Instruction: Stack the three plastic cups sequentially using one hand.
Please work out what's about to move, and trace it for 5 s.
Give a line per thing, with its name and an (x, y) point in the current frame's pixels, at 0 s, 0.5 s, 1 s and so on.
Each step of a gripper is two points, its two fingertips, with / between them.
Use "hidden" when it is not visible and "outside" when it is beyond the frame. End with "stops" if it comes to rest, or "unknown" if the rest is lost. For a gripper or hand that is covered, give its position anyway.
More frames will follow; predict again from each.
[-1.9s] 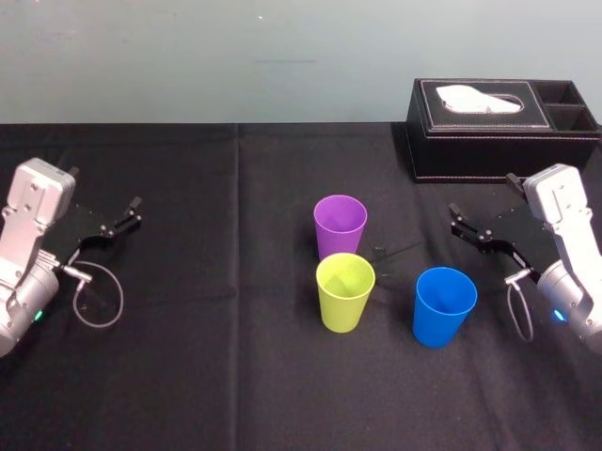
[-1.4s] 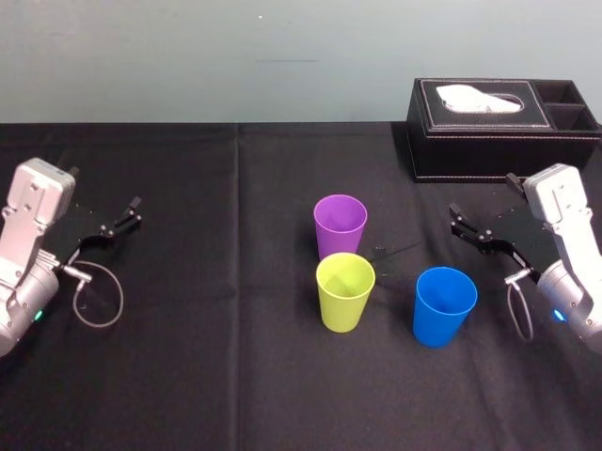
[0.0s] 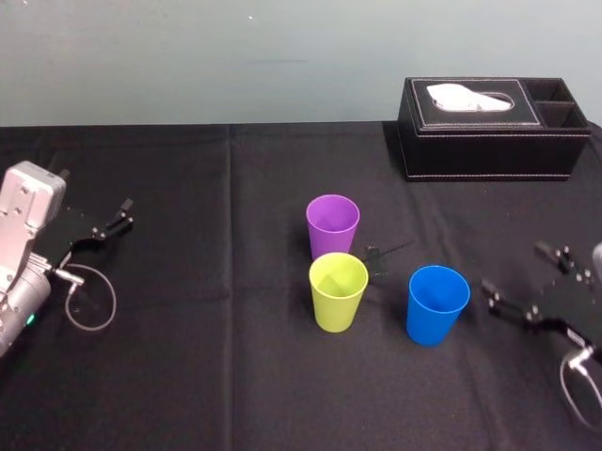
blue plastic cup: (436, 303) (436, 303) (439, 304) (441, 304) (441, 304) (442, 304) (443, 299) (441, 277) (424, 202) (378, 166) (348, 173)
robot's right gripper: (490, 285)/(540, 252) (460, 345)/(501, 302) (430, 338)/(470, 298) (415, 321)/(456, 284) (407, 311)/(449, 277) (404, 308)/(446, 275) (408, 304)/(440, 278) (409, 282)/(442, 258) (392, 192)/(426, 171) (341, 158)/(373, 137) (313, 172)/(344, 152)

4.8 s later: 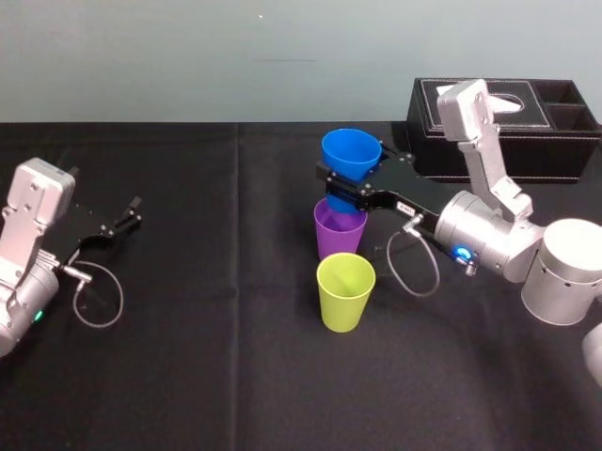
blue plastic cup: (350, 168) (344, 180) (341, 192) (337, 203) (338, 213) (339, 221) stops
robot's right gripper: (318, 166)/(349, 146) (313, 178)/(344, 157) (312, 192)/(342, 171) (305, 203)/(335, 181) (308, 206)/(338, 184) (304, 209)/(343, 180) (319, 191)/(361, 161) (377, 240)/(417, 208) (400, 310)/(438, 272) (363, 329)/(399, 288) (333, 322)/(369, 280)

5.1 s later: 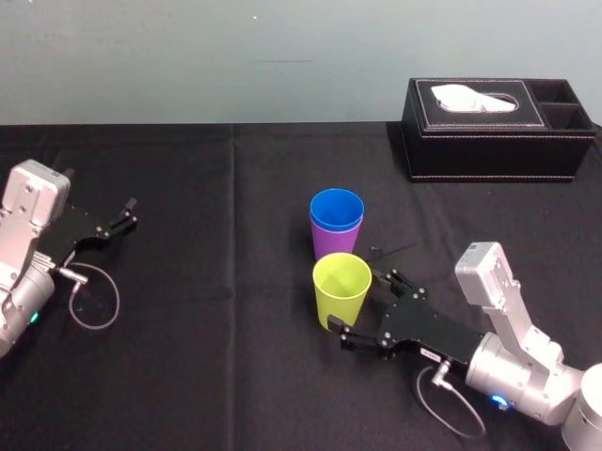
lime green plastic cup: (341, 290) (341, 290) (341, 290) (342, 291) (342, 291) (351, 262) (362, 201) (355, 170) (345, 179) (343, 189) (341, 200)
robot's right gripper: (330, 318)/(365, 276) (316, 303)/(352, 262) (309, 300)/(345, 259) (311, 297)/(343, 261) (313, 294)/(341, 263) (320, 267)/(348, 236) (331, 198)/(360, 169) (324, 167)/(354, 141) (316, 176)/(345, 152) (312, 190)/(341, 166) (313, 199)/(342, 176)

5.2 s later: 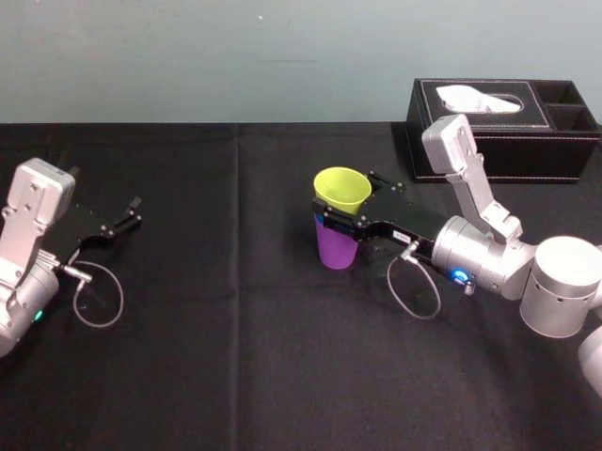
lime green plastic cup: (340, 205) (341, 214) stops
robot's right gripper: (313, 202)/(341, 178) (311, 204)/(344, 176) (312, 202)/(349, 171) (363, 182)/(409, 158) (406, 202)/(459, 186) (402, 208)/(454, 191) stops

